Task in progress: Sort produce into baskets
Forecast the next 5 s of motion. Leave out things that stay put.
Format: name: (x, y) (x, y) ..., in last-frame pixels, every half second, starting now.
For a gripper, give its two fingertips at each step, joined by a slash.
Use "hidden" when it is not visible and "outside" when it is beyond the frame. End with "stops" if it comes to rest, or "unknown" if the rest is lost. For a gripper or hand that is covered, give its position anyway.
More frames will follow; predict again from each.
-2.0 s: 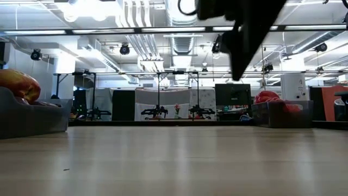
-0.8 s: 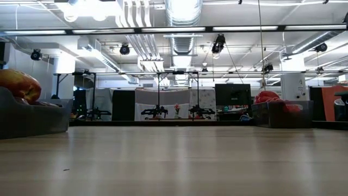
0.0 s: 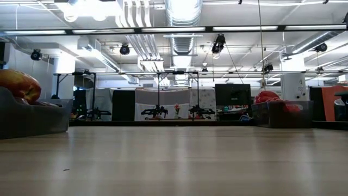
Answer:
yellow bell pepper: hidden hidden hidden hidden hidden (183, 98) (112, 105) (84, 111) (70, 102) (55, 93) (46, 88)
robot's left gripper: outside (17, 8)/outside (14, 11)/outside (6, 2)/outside outside outside (38, 33)/outside (73, 81)/(46, 67) (109, 113)/(57, 118) (109, 124)/(84, 130) (46, 36)/outside
robot's right gripper: outside outside outside outside outside (173, 53)/(192, 92) (104, 108)/(124, 100) (104, 129)/(123, 114) (109, 137)/(127, 121) (161, 74)/(166, 84) outside/(211, 21)

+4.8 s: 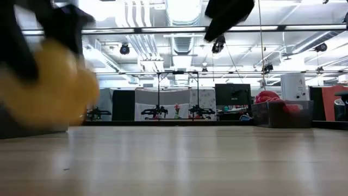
robot's left gripper: (80, 84)/(40, 88) outside outside outside outside (102, 34)/(98, 31) (157, 36)/(158, 36) (111, 53)/(111, 53) (107, 76)/(107, 76) (100, 60)/(100, 60) (89, 39)/(88, 38)
robot's right gripper: (207, 10)/(206, 36) outside/(216, 21) outside/(222, 27) outside/(224, 10) outside outside outside (257, 21)/(257, 21) (261, 32)/(261, 32) (263, 31)/(263, 31) (268, 62)/(268, 63)

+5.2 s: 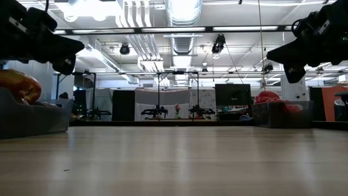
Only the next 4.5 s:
robot's left gripper: (81, 47)/(81, 46) (85, 62)/(84, 62) (82, 63)/(82, 63) (81, 48)/(80, 48) (83, 54)/(83, 53) (84, 58)/(84, 58) (84, 54)/(84, 54) stops
robot's right gripper: (268, 59)/(268, 60) (268, 68)/(268, 68) (272, 65)/(272, 65) (273, 62)/(272, 62) stops

